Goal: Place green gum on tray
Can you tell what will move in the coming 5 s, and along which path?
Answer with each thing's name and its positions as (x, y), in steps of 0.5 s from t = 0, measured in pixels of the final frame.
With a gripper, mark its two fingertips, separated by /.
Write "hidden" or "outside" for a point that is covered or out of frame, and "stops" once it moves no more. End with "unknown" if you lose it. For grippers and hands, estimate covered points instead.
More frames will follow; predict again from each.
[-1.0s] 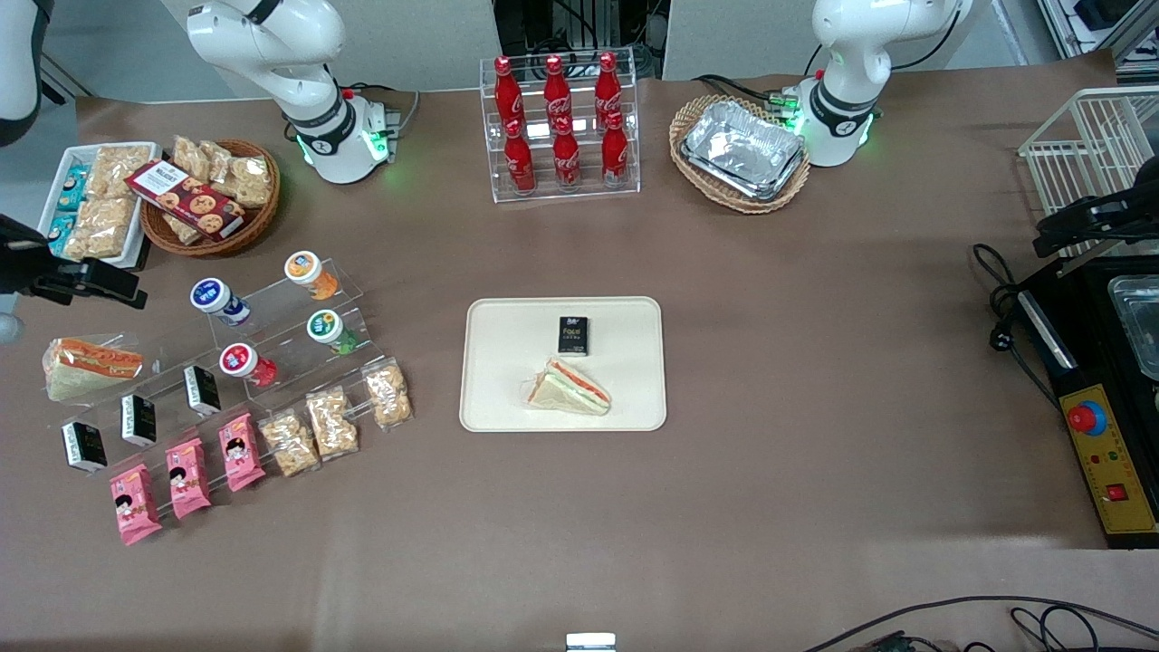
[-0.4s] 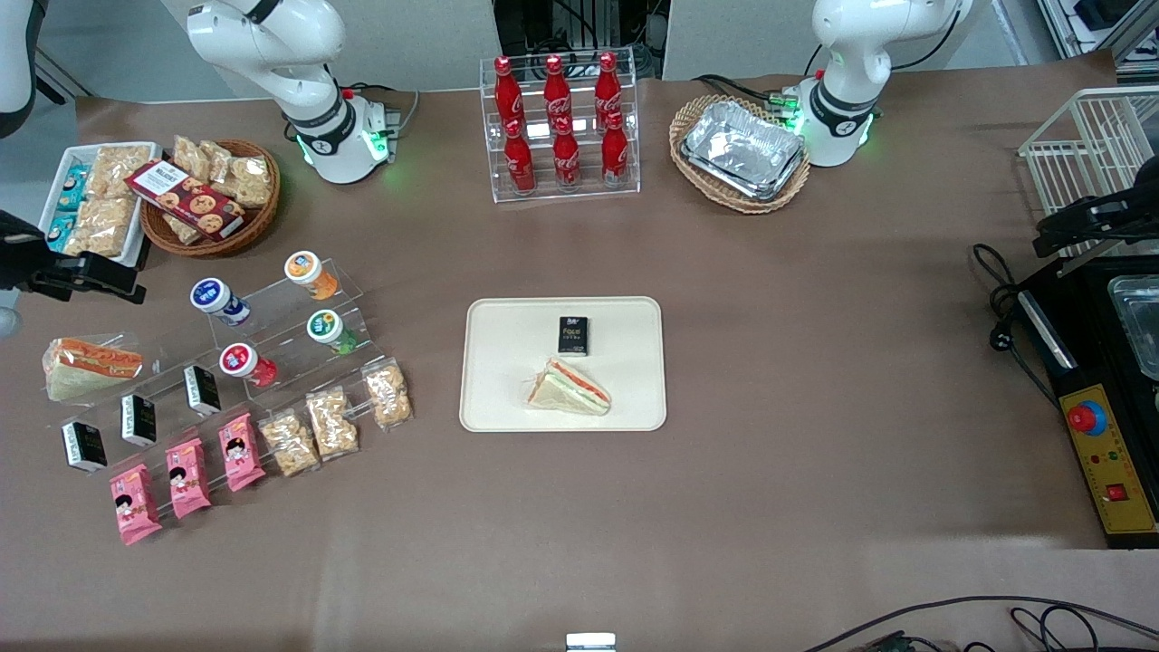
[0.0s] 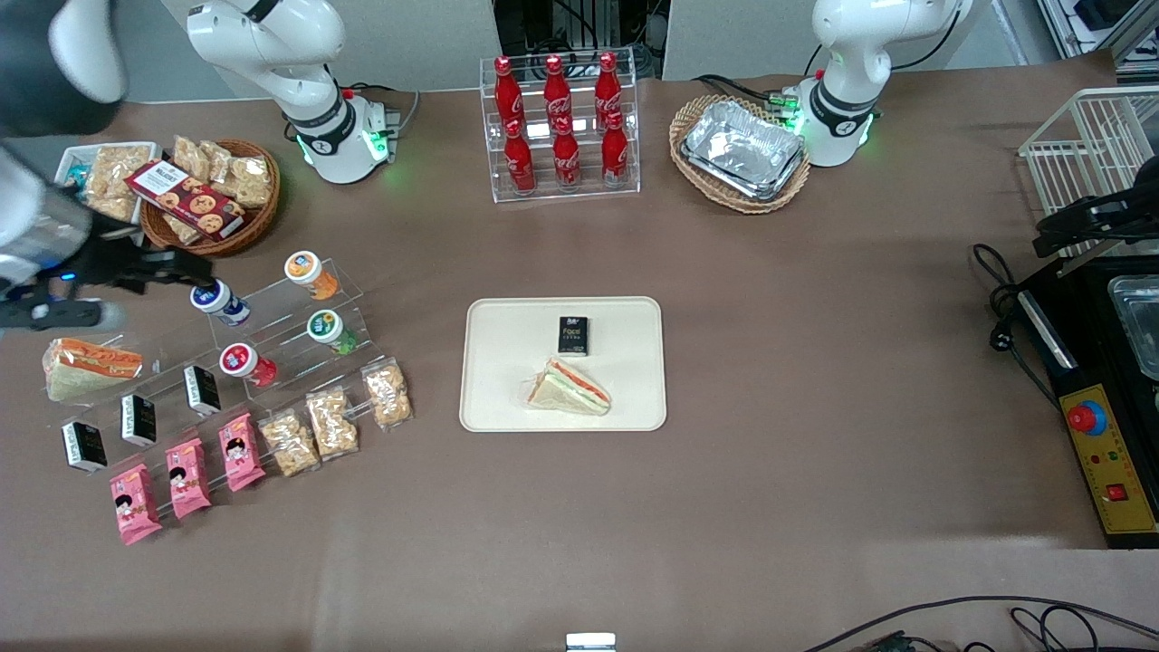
green gum bottle with white lid: (331, 330) (331, 330) (331, 330) (331, 330) (331, 330) (332, 330) (334, 333) (319, 324) (299, 290) hidden hidden
gripper: (144, 289)/(209, 288) (213, 266)/(276, 265) (231, 277)/(291, 276) (275, 309)/(329, 307) (298, 324)/(347, 322) (309, 327)/(353, 326) (321, 328)/(350, 327) (294, 318)/(327, 314) (290, 278)/(328, 273) (402, 288)/(436, 288) (457, 325)/(487, 326)

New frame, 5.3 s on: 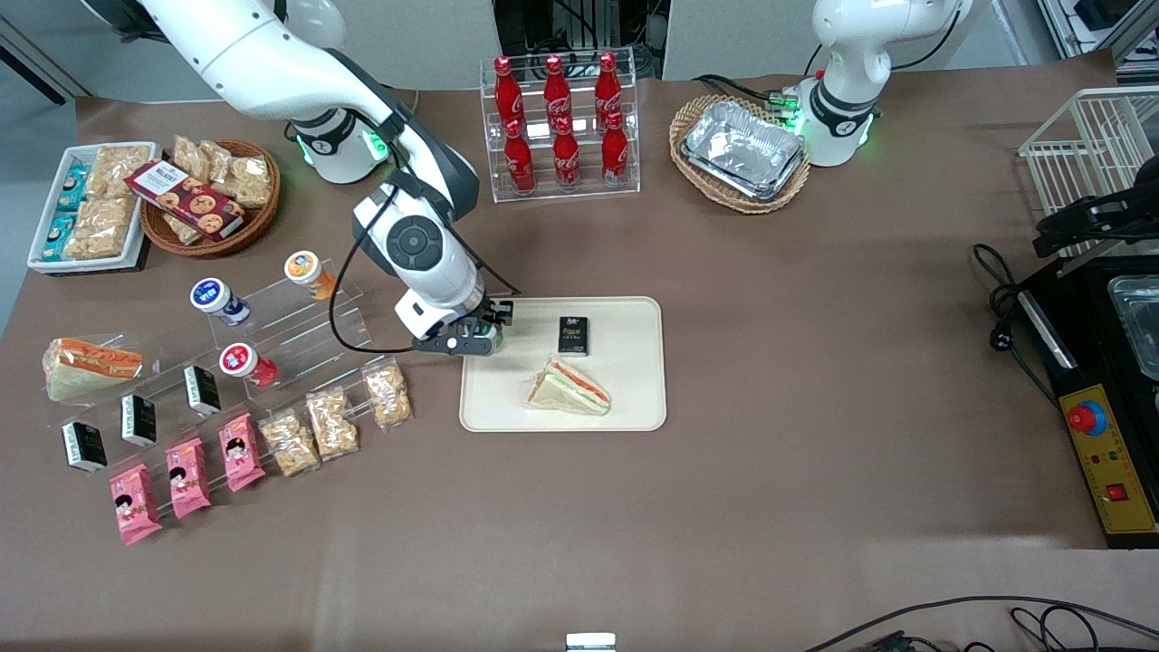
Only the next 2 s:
gripper: (472, 325)/(501, 326) (485, 321)/(512, 322) (483, 321)/(520, 323) (444, 324)/(494, 331) (295, 316)/(356, 323)

